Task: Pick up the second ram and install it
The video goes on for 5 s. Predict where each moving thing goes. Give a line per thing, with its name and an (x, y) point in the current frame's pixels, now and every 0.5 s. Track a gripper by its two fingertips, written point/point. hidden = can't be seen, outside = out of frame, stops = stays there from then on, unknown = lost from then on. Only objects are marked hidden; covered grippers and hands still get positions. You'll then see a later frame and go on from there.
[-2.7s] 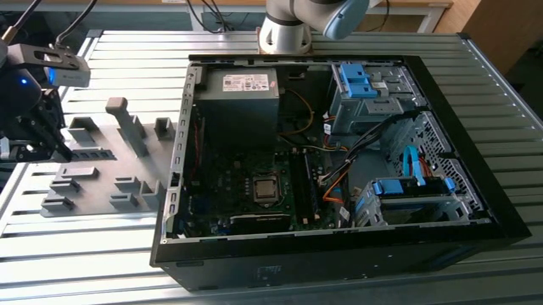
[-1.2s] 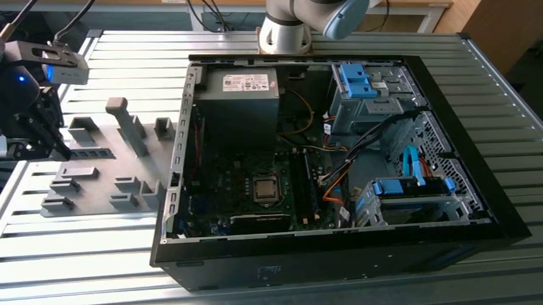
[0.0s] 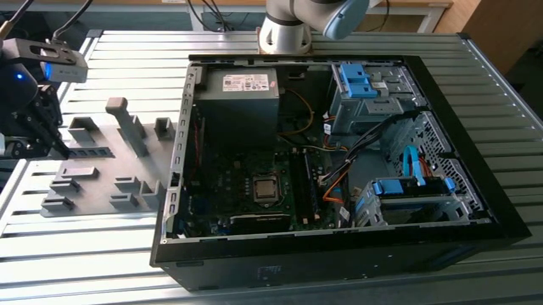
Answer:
blue RAM stick: (68, 153) (67, 153) (67, 152) (67, 152) (66, 152) (66, 151) (65, 150) (64, 149) (62, 147) (54, 139) (46, 132)
gripper: (64, 155)/(63, 157) (64, 155)/(63, 157) (63, 154)/(62, 156) (63, 154)/(62, 156) (63, 153)/(62, 156) (62, 153)/(61, 155) (62, 153)/(61, 155) (61, 152)/(60, 154) (59, 150)/(58, 152) (54, 145)/(53, 147) (46, 136)/(45, 138)

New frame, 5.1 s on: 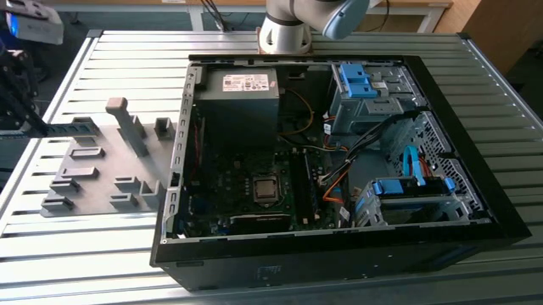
blue RAM stick: (44, 130) (34, 119) (23, 106) (11, 93) (17, 93) (24, 92) (30, 92) (36, 91) (43, 91) (50, 91) (56, 92)
gripper: (44, 134)/(43, 136) (34, 123)/(33, 126) (23, 112)/(22, 115) (11, 100)/(10, 102) (9, 97)/(7, 99) (13, 97)/(12, 99) (25, 97)/(23, 99) (37, 97)/(35, 99) (45, 97)/(44, 99) (51, 97)/(50, 100) (57, 97)/(56, 100)

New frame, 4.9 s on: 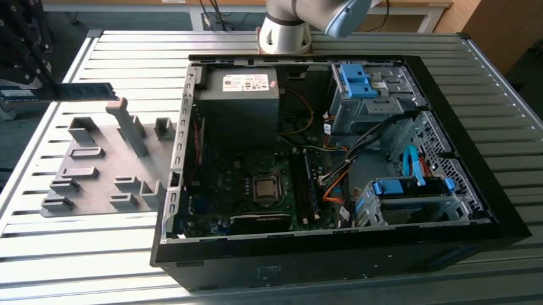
blue RAM stick: (55, 91) (59, 92) (64, 92) (71, 92) (80, 92) (90, 92) (99, 92) (109, 92) (119, 92) (132, 92) (147, 91)
gripper: (56, 97)/(55, 100) (62, 97)/(61, 100) (66, 97)/(65, 100) (71, 97)/(70, 100) (80, 97)/(79, 100) (93, 98)/(92, 100) (104, 98)/(103, 100) (110, 98)/(109, 100) (118, 98)/(118, 100) (129, 98)/(129, 100) (146, 98)/(146, 100)

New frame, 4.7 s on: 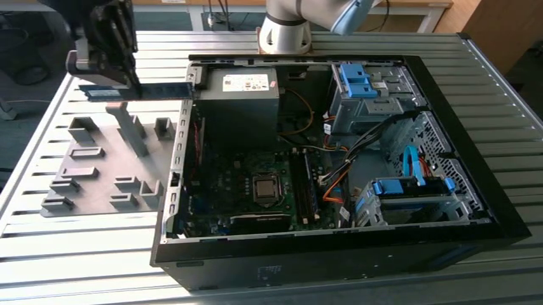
blue RAM stick: (137, 91) (153, 91) (168, 92) (182, 92) (194, 92) (206, 93) (221, 94) (237, 94) (252, 94) (268, 96) (279, 97)
gripper: (136, 98)/(136, 100) (152, 98)/(151, 100) (165, 98)/(165, 101) (179, 99)/(179, 101) (191, 99)/(190, 101) (201, 99)/(201, 102) (216, 100)/(216, 102) (233, 101)/(233, 103) (248, 101)/(248, 104) (263, 102)/(263, 104) (272, 103)/(272, 105)

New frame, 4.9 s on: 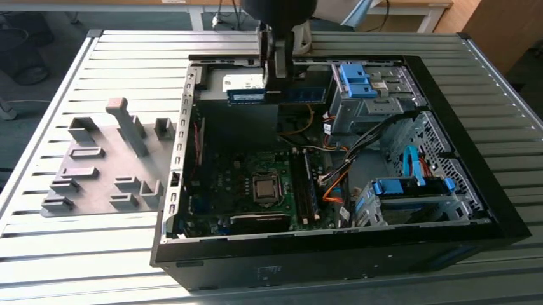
blue RAM stick: (277, 97) (287, 97) (296, 98) (305, 98) (307, 99) stops
gripper: (270, 103)/(271, 105) (280, 104)/(280, 106) (289, 104)/(289, 107) (297, 105)/(297, 107) (304, 105)/(304, 108) stops

